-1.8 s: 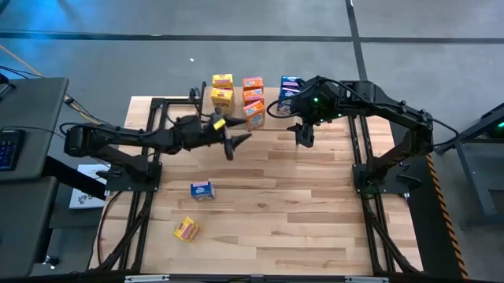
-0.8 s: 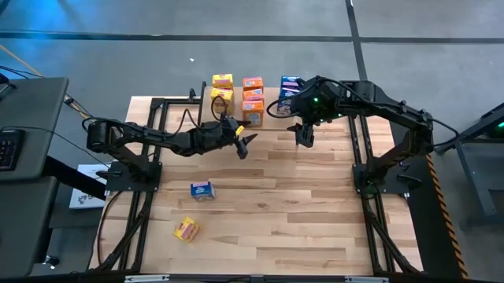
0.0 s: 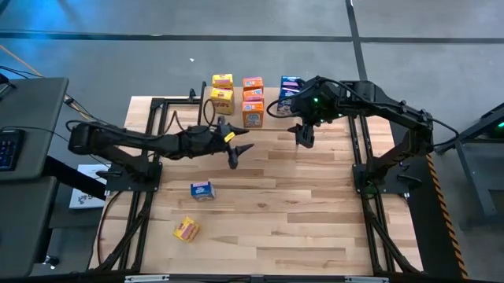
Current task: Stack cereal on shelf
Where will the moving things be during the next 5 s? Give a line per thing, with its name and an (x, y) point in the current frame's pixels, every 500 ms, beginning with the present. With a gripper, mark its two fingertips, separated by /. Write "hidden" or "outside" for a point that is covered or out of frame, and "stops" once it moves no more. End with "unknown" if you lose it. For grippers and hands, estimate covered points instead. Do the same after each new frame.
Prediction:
robot's left gripper: (250, 131)/(254, 144) (245, 145)/(245, 160) (243, 146)/(243, 164) (223, 156)/(223, 172) (213, 177)/(212, 193) (201, 172)/(204, 188) (201, 177)/(204, 193) stops

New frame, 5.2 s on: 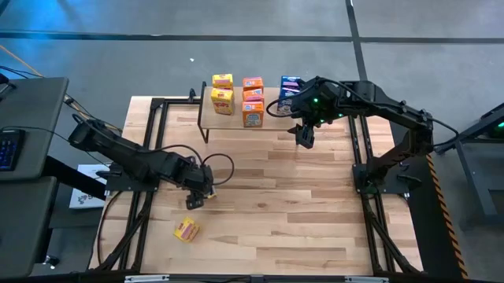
blue cereal box: (204, 190) (204, 190) (204, 190) (206, 190) (206, 190) (208, 190) (215, 187) (228, 179) (248, 169) (258, 162) (260, 160)
robot's left gripper: (199, 178)/(202, 193) (200, 181)/(202, 195) (201, 182)/(203, 193) (203, 184)/(204, 194) (203, 184)/(204, 194) (204, 184)/(205, 194) (210, 179)/(211, 190) (220, 172)/(220, 183) (240, 163)/(240, 174) (255, 156)/(255, 168) (258, 153)/(258, 165)
robot's right gripper: (288, 131)/(292, 119) (288, 131)/(292, 118) (288, 131)/(292, 118) (288, 131)/(292, 119) (290, 128)/(296, 116) (289, 129)/(293, 117) (293, 126)/(298, 114) (291, 139)/(294, 127) (286, 159)/(286, 144) (272, 166)/(272, 151) (266, 163)/(267, 148)

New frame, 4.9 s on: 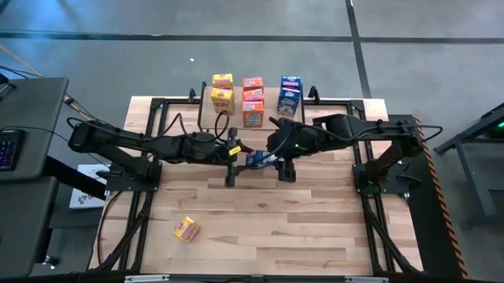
blue cereal box: (261, 160) (259, 160) (258, 160) (258, 160) (258, 160) (264, 158) (273, 141) (281, 128) (288, 125) (289, 120) (289, 117)
robot's left gripper: (258, 153)/(258, 166) (259, 152)/(259, 164) (259, 152)/(259, 164) (259, 152)/(259, 164) (260, 154)/(259, 167) (261, 146)/(260, 162) (248, 134)/(248, 152) (244, 136)/(243, 154) (243, 136)/(243, 154) (243, 135)/(243, 153) (242, 129)/(244, 146)
robot's right gripper: (267, 162)/(267, 147) (264, 164)/(264, 149) (260, 167)/(261, 152) (261, 163)/(261, 155) (261, 163)/(261, 155) (261, 163)/(261, 155) (276, 146)/(276, 138) (284, 134)/(284, 127) (286, 128)/(288, 121) (288, 125)/(288, 118) (290, 121)/(290, 114)

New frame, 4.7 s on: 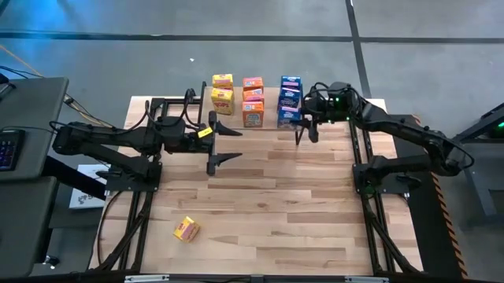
robot's right gripper: (289, 121)/(290, 115) (288, 121)/(289, 114) (289, 118)/(289, 112) (289, 117)/(290, 111) (289, 117)/(290, 111) (289, 118)/(291, 109) (291, 117)/(294, 106) (299, 116)/(302, 106) (300, 126)/(302, 116) (294, 125)/(298, 115) (293, 134)/(297, 125)

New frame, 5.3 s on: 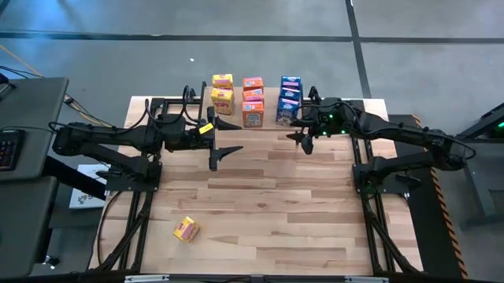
robot's left gripper: (242, 128)/(244, 146) (242, 129)/(244, 146) (242, 129)/(244, 146) (242, 128)/(244, 146) (242, 129)/(244, 146) (242, 128)/(244, 145) (234, 143)/(235, 157) (235, 140)/(236, 154) (232, 150)/(234, 162) (221, 155)/(223, 168) (214, 182)/(220, 193)
robot's right gripper: (287, 135)/(290, 126) (286, 130)/(290, 121) (287, 127)/(292, 118) (287, 137)/(291, 127) (289, 140)/(293, 129) (290, 144)/(293, 132) (295, 145)/(298, 134) stops

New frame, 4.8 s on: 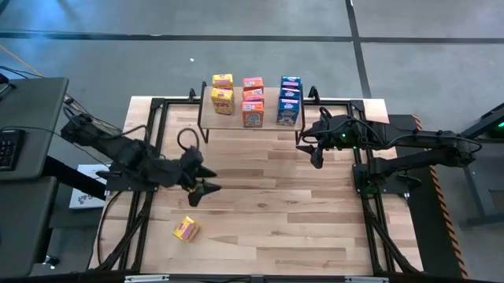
yellow cereal box: (186, 230) (186, 230) (186, 230) hidden hidden (186, 230) hidden hidden hidden hidden (222, 156)
robot's left gripper: (218, 172)/(222, 184) (202, 194)/(210, 204) (187, 200)/(197, 209) (182, 213)/(192, 223) (182, 216)/(192, 226) (182, 218)/(193, 227) (182, 220)/(193, 230) (184, 221)/(191, 229) (187, 217)/(193, 225) (193, 187)/(197, 197) (211, 159)/(212, 169)

